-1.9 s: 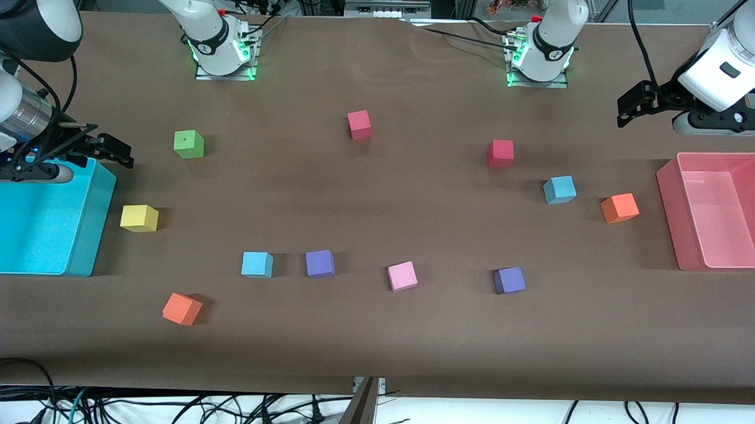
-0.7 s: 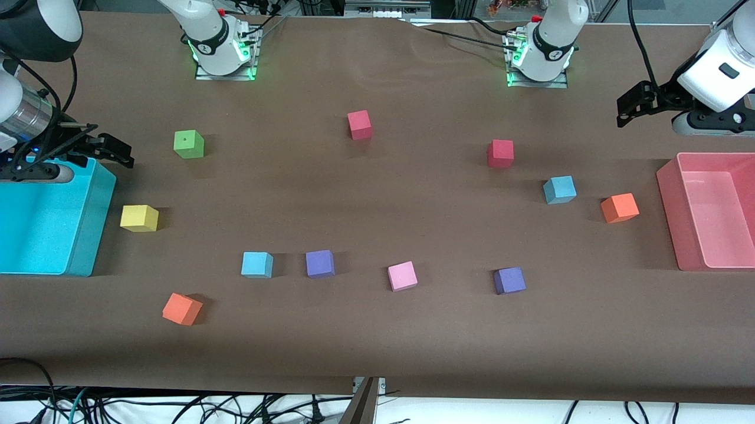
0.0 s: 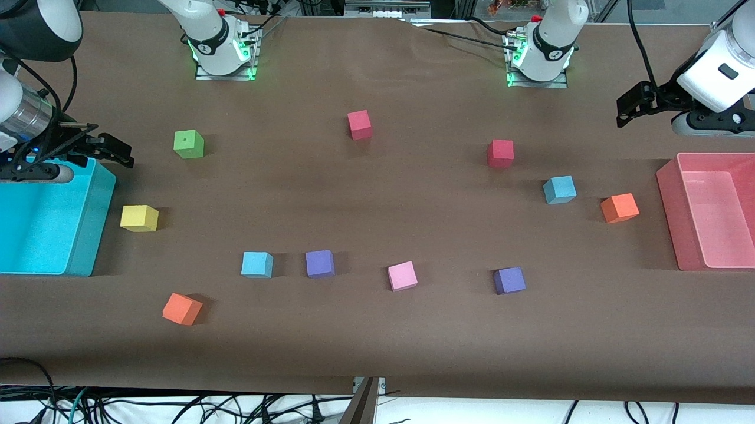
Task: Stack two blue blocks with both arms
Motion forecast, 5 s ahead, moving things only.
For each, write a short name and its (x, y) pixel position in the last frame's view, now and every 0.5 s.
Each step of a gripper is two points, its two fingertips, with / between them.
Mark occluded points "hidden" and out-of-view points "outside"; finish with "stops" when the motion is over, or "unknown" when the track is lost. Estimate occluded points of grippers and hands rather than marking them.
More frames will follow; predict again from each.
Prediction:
light blue block: (257, 265) (257, 265) (257, 265) (257, 265) (257, 265) (257, 265) (257, 265) (257, 265) (257, 265) (253, 261) (261, 238)
robot's right gripper: (88, 164)/(130, 165) (90, 164)/(133, 165) (99, 163)/(141, 163) (128, 175)/(170, 172) (184, 220)/(222, 216) (220, 263)/(256, 259) (241, 273)/(273, 269) (234, 271)/(267, 269) (240, 266)/(266, 265) (236, 263)/(257, 262) (233, 237)/(256, 236)

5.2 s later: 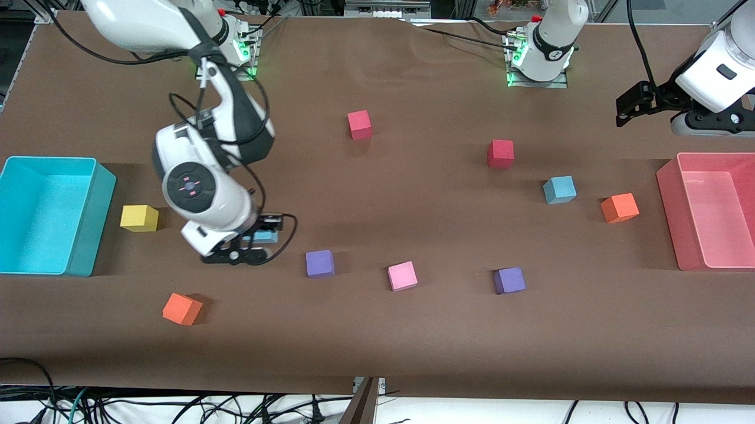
light blue block: (264, 231) (328, 215) (363, 209) (371, 209) (379, 209) stops
light blue block: (559, 190) (559, 190) (559, 190) (559, 190) (559, 190) (559, 190) (559, 190) (559, 190) (559, 190) (553, 194) (514, 205)
robot's left gripper: (620, 122)/(670, 123) (621, 122)/(671, 123) (624, 123)/(673, 124) (621, 130)/(669, 130) (614, 147)/(661, 147) (574, 186)/(612, 187) (560, 189)/(593, 189) (552, 187)/(583, 187) (547, 191)/(573, 190) (552, 194)/(570, 194) (506, 199)/(526, 203)
robot's right gripper: (248, 229)/(272, 229) (314, 210)/(336, 212) (349, 207)/(370, 208) (367, 214)/(386, 213) (371, 212)/(390, 211) (366, 213)/(396, 211) (345, 204)/(379, 197) (343, 196)/(373, 181) (352, 207)/(373, 185) (354, 214)/(369, 187) (357, 216)/(371, 189)

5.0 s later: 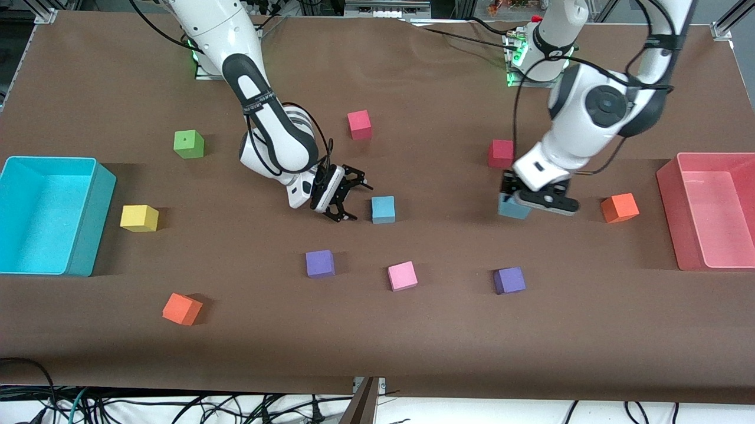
light blue block: (514, 205) (436, 197) (386, 198) stops
robot's left gripper: (506, 199)/(527, 203) (424, 189)/(444, 194) (385, 192)/(405, 195) (377, 197)/(396, 199) (373, 196)/(392, 197) (366, 197)/(396, 198) (370, 201)/(404, 201) (438, 203)/(476, 202) (556, 149)/(600, 155) (599, 136)/(643, 140) (606, 140)/(652, 142)
robot's right gripper: (357, 216)/(371, 189) (360, 214)/(374, 187) (363, 215)/(376, 188) (364, 215)/(377, 188) (364, 215)/(377, 188) (364, 215)/(377, 188) (355, 204)/(369, 177) (336, 192)/(350, 165) (297, 176)/(309, 149) (230, 167)/(251, 143) (144, 165)/(183, 156)

